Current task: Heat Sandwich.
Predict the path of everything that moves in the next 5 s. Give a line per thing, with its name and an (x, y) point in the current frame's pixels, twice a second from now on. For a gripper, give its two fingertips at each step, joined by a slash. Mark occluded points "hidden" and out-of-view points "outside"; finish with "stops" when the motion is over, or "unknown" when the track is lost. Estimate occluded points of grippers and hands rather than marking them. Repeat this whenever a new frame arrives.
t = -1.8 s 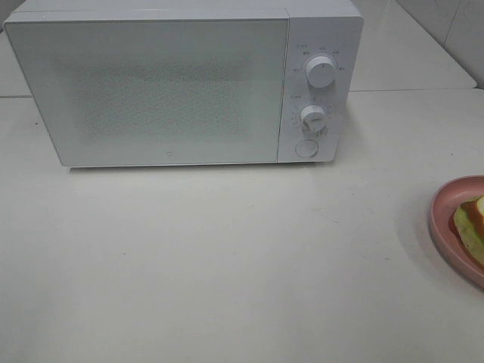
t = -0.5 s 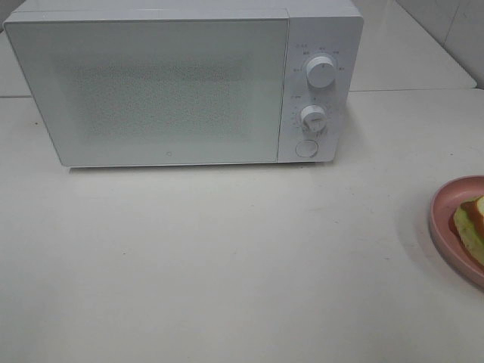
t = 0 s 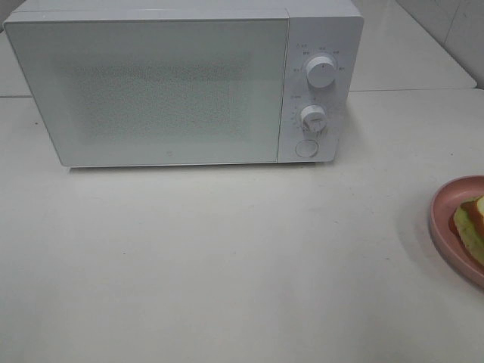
black gripper: outside outside (448, 92)/(457, 89) (423, 108)/(431, 106) (364, 135)/(372, 134) (331, 154)/(339, 153) (317, 160)/(324, 160) (332, 155)/(337, 153) (344, 159)/(346, 155) (339, 163)/(340, 158) (329, 163)/(330, 158)

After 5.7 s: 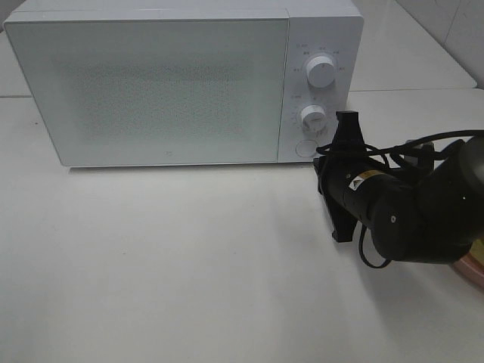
white microwave door: (160, 94) (160, 94) (160, 94) (160, 94) (160, 94) (150, 115) (109, 150) (79, 171) (74, 174) stops
black gripper: (315, 163)/(316, 159) (302, 153)/(302, 148) (308, 153)/(309, 148) (305, 150)/(306, 146) (302, 148)/(303, 144) (302, 148)/(303, 143) (302, 147)/(302, 143) (302, 146)/(302, 141) (301, 151)/(302, 147) (299, 163)/(300, 158) (296, 182)/(299, 179)

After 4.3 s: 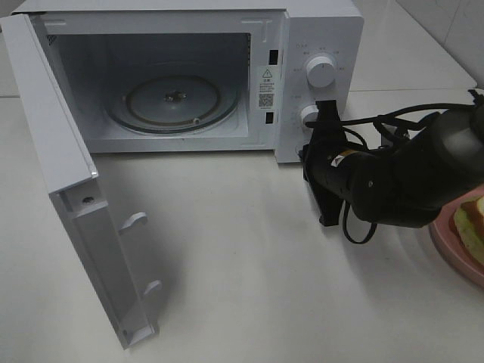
black gripper: (301, 156)/(302, 151) (295, 173)/(297, 169) (301, 201)/(306, 198) (355, 217)/(371, 211) (383, 225)/(451, 208) (396, 247)/(471, 230) (391, 259)/(464, 240) (411, 257)/(459, 243) (430, 256)/(454, 246) (443, 254)/(455, 246) (445, 251)/(456, 243)

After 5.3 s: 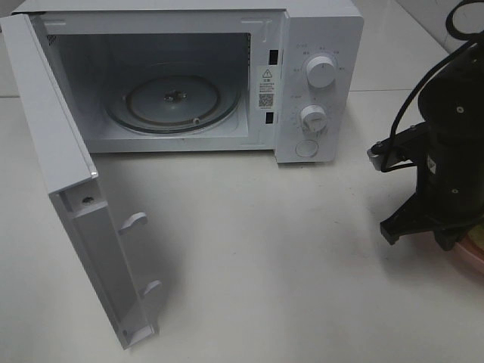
pink plate: (481, 222) (482, 217) (470, 216) (450, 216) (414, 218) (354, 207) (316, 201) (294, 197) (283, 194) (258, 176) (233, 158)
sandwich: (482, 217) hidden hidden (456, 210) (420, 210) (362, 199) (324, 192) (301, 188) (288, 185) (261, 167) (236, 149)
black gripper: (446, 250)/(457, 241) (458, 259)/(466, 250) (448, 262)/(454, 253) (423, 261)/(428, 253) (405, 265)/(408, 256) (371, 253)/(373, 244) (348, 248)/(350, 239) (337, 240)/(339, 231) (333, 232)/(336, 223) (307, 212)/(310, 202) (277, 192)/(280, 183)

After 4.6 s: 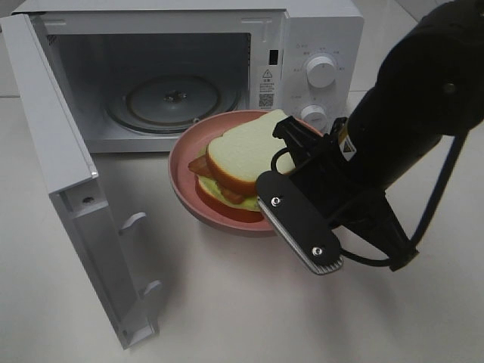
pink plate: (251, 172) (228, 154) (207, 139) (187, 126) (177, 119) (172, 114) (170, 105) (172, 100) (171, 98) (175, 96) (179, 95)
sandwich: (254, 163) (232, 146) (211, 132) (191, 119) (180, 114) (175, 108) (174, 99) (177, 94) (178, 92) (181, 89) (186, 89)
black gripper: (299, 207)/(302, 198) (272, 188)/(274, 179) (246, 172)/(248, 164) (221, 157)/(223, 149) (205, 150)/(207, 142) (193, 145)/(195, 137) (185, 134)/(186, 126) (181, 128)/(182, 121) (177, 125)/(178, 118) (178, 122)/(180, 115) (181, 124)/(182, 111)

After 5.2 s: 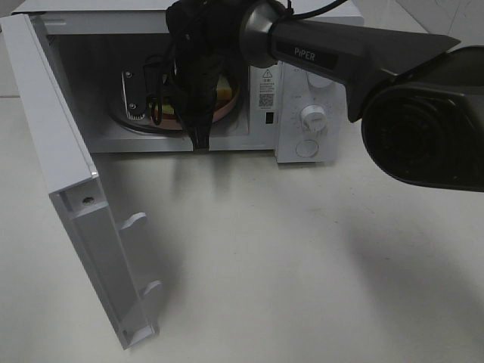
black gripper: (181, 126)/(183, 109) (182, 132)/(184, 106) (190, 140)/(192, 109) (204, 150)/(206, 117) (217, 160)/(220, 125) (245, 179)/(251, 143) (283, 206)/(292, 167) (312, 226)/(325, 185) outside outside outside

